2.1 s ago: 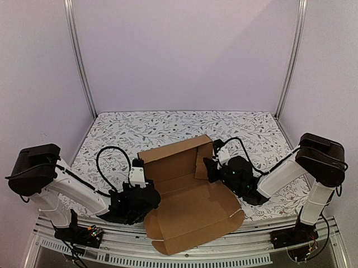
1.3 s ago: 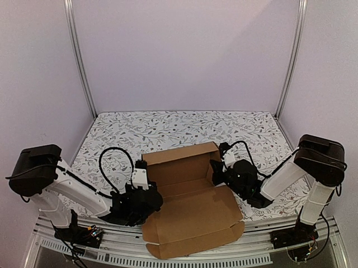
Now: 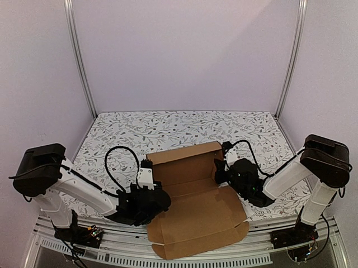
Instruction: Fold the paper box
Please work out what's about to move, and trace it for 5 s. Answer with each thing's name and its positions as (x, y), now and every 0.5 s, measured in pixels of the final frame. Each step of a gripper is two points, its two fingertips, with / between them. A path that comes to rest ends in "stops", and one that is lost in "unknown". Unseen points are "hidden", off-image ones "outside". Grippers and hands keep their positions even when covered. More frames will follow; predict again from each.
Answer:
robot's left gripper: (150, 174)/(151, 174) (149, 177)/(166, 182) (141, 171)/(161, 179) (140, 159)/(158, 171) (173, 135)/(174, 136) (197, 142)/(197, 142) (200, 145)/(200, 145) stops
robot's right gripper: (214, 161)/(215, 160) (213, 161)/(213, 160) (208, 157)/(208, 157) (203, 153)/(203, 153) (198, 153)/(198, 153) (197, 155)/(198, 155) (196, 163)/(203, 158) (200, 162)/(204, 160) (198, 163)/(204, 159) (200, 170)/(205, 167) (202, 169)/(202, 168)

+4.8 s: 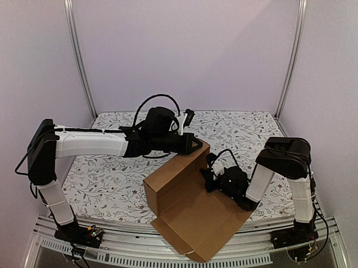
brown cardboard box: (196, 199) (202, 200) (208, 200) (209, 199) (207, 200) (196, 198) (196, 198) (197, 198) (197, 198) (196, 199) (194, 200)
robot's left gripper: (202, 145)/(202, 145) (203, 147)/(203, 147) (206, 150)/(206, 150) (207, 151)/(207, 151) (206, 150)/(206, 150) (184, 144)/(191, 145) (180, 148)/(181, 148) (193, 158)/(193, 158) (196, 157)/(196, 157) (197, 157)/(197, 157) (186, 151)/(190, 150)
robot's right gripper: (202, 169)/(202, 168) (201, 168)/(203, 167) (199, 162)/(204, 160) (198, 156)/(204, 153) (200, 155)/(200, 155) (200, 154)/(201, 153) (201, 154)/(201, 154) (201, 155)/(201, 154) (201, 156)/(202, 155) (201, 156)/(201, 156) (199, 158)/(200, 158)

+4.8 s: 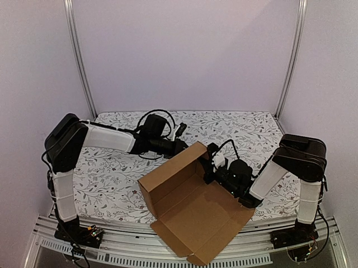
robot's left gripper: (190, 155)/(194, 154) (176, 138)/(181, 139) (186, 135)/(192, 136) (196, 148)/(200, 150) (199, 145)/(203, 147) stops
robot's right gripper: (199, 158)/(199, 158) (198, 163)/(203, 159) (198, 164)/(206, 157) (199, 157)/(208, 150) (199, 154)/(204, 149) (201, 150)/(201, 150) (197, 160)/(203, 155) (195, 161)/(200, 157) (195, 155)/(195, 155) (196, 155)/(196, 154) (194, 155)/(199, 152)

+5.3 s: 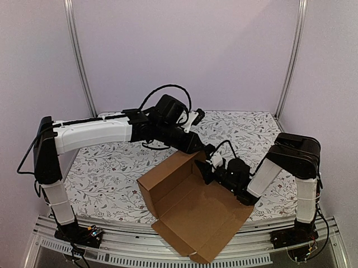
brown cardboard box: (194, 199) (194, 200) (193, 200) (191, 199) (190, 199) (195, 193) (210, 171) (244, 164) (248, 170) (245, 175) (238, 178)
robot's left gripper: (200, 147)/(203, 148) (203, 151)/(205, 152) (205, 159)/(207, 160) (205, 159)/(206, 160) (204, 159)/(207, 160) (186, 130)/(194, 134) (147, 124)/(156, 129) (136, 145)/(143, 149) (134, 155)/(140, 158) (135, 157)/(141, 160) (138, 159)/(145, 163)
robot's right gripper: (196, 161)/(200, 157) (197, 168)/(201, 165) (200, 167)/(200, 167) (196, 162)/(202, 158) (196, 154)/(196, 154) (197, 154)/(197, 153) (199, 125)/(199, 125) (201, 128)/(201, 127) (198, 167)/(197, 166) (193, 178)/(192, 177) (193, 184)/(188, 178)

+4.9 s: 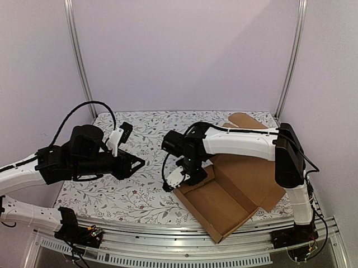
brown cardboard box: (238, 178) (241, 179) (241, 179) (241, 179) (240, 178) (232, 174) (220, 167) (207, 160) (196, 153) stops
robot's left gripper: (138, 159)/(144, 162) (145, 159)/(152, 163) (164, 156)/(173, 161) (185, 165)/(196, 172) (192, 171)/(200, 177) (195, 178)/(198, 181) (195, 177)/(195, 178) (171, 174)/(172, 174) (160, 175)/(160, 175) stops
robot's right gripper: (192, 184)/(188, 178) (200, 187)/(194, 177) (208, 179)/(202, 163) (222, 170)/(225, 153) (225, 167)/(231, 150) (222, 169)/(228, 152) (220, 170)/(226, 153) (211, 163)/(221, 144) (213, 149)/(232, 131) (233, 129)/(253, 121) (232, 128)/(243, 125)

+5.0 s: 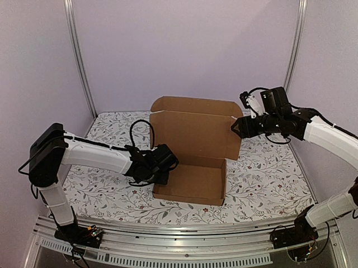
brown cardboard box: (194, 152) (194, 152) (192, 153) (190, 156) (192, 154) (191, 155) (189, 156) (188, 155) (186, 155) (185, 159) (186, 163)
robot's left gripper: (159, 175)/(159, 175) (159, 175)/(159, 175) (159, 176)/(160, 176) (154, 174)/(164, 176) (139, 148)/(153, 151) (128, 133)/(140, 135) (137, 128)/(145, 130) (142, 125)/(146, 127) (146, 126)/(146, 126) (149, 135)/(149, 135) (153, 144)/(153, 144)
robot's right gripper: (232, 128)/(244, 125) (234, 127)/(236, 127) (233, 128)/(233, 128) (232, 132)/(232, 132) (234, 132)/(234, 132) (232, 133)/(232, 133) (231, 134)/(231, 134) (230, 134)/(230, 134) (230, 134)/(230, 134) (224, 136)/(224, 136) (222, 139)/(222, 139)

